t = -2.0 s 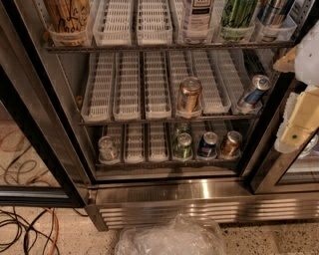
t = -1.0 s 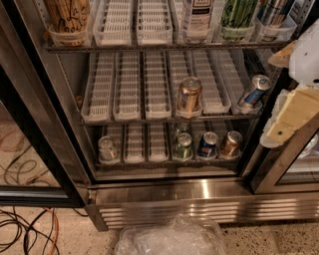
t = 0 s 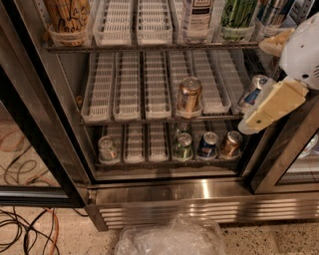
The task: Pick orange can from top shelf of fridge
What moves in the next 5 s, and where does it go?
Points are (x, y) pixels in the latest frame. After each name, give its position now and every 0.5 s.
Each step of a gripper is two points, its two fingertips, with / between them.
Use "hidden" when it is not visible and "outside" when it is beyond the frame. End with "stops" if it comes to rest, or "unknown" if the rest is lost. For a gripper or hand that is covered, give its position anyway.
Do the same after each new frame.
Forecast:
robot gripper: (241, 129)/(259, 45) (224, 123)/(248, 41) (206, 118)/(238, 36) (183, 114)/(220, 38) (160, 111)/(203, 40) (139, 106)/(187, 39) (125, 100)/(172, 30) (103, 88)/(153, 19) (93, 81)/(146, 14) (88, 76)/(144, 11) (65, 77)/(125, 7)

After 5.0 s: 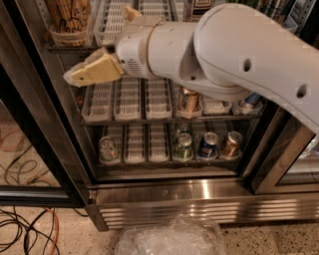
robot gripper: (65, 77)/(125, 7) (52, 82)/(110, 8) (42, 86)/(104, 10) (35, 87)/(100, 12) (14, 86)/(84, 5) (15, 90)/(91, 18) (16, 95)/(98, 31) (1, 84)/(91, 19) (2, 85)/(93, 23) (9, 79)/(100, 28) (16, 72)/(103, 24)

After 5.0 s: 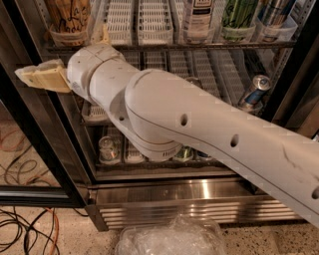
robot gripper: (16, 72)/(103, 24) (19, 68)/(97, 24) (31, 58)/(83, 28) (37, 51)/(75, 30) (35, 49)/(77, 26) (33, 47)/(77, 23) (32, 43)/(74, 20) (38, 41)/(80, 19) (43, 39)/(88, 18) (37, 34)/(83, 10) (37, 30)/(82, 6)

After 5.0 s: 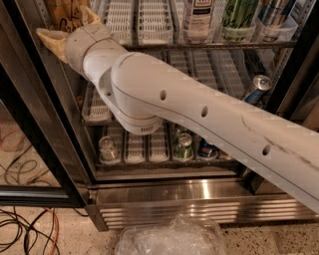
orange LaCroix can: (68, 17) (67, 16) (65, 16) (64, 16) (63, 16) (63, 16) (63, 16) (64, 16) (65, 15) (63, 10) (61, 7)
robot gripper: (37, 30)/(82, 6) (38, 20)/(80, 0) (38, 20)/(79, 0) (39, 19)/(78, 0) (39, 19)/(76, 0) (39, 19)/(76, 0) (40, 18)/(76, 0) (41, 17)/(78, 0) (42, 15)/(79, 0) (39, 11)/(78, 0) (36, 9)/(76, 0)

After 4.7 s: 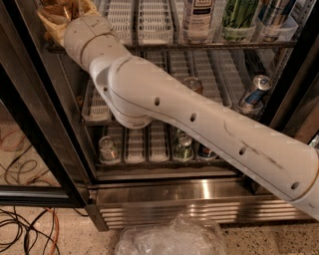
orange LaCroix can: (62, 9) (60, 6) (58, 3) (55, 1) (54, 1) (53, 5) (53, 17) (53, 30) (52, 36) (53, 41) (62, 57)
robot gripper: (37, 10)/(77, 0) (35, 8)/(76, 0) (32, 4)/(74, 0) (29, 2)/(71, 0) (28, 5)/(69, 0) (27, 11)/(68, 0) (29, 28)/(68, 7) (31, 47)/(67, 18) (31, 55)/(67, 24) (32, 61)/(69, 28) (41, 79)/(80, 44)

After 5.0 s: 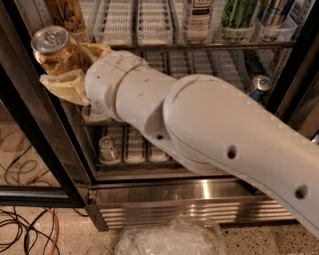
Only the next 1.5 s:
orange LaCroix can: (62, 57) (75, 76) (88, 93) (105, 98)
robot gripper: (41, 79)/(80, 44) (52, 98)/(92, 64) (66, 115)/(106, 80) (82, 118)/(122, 87)

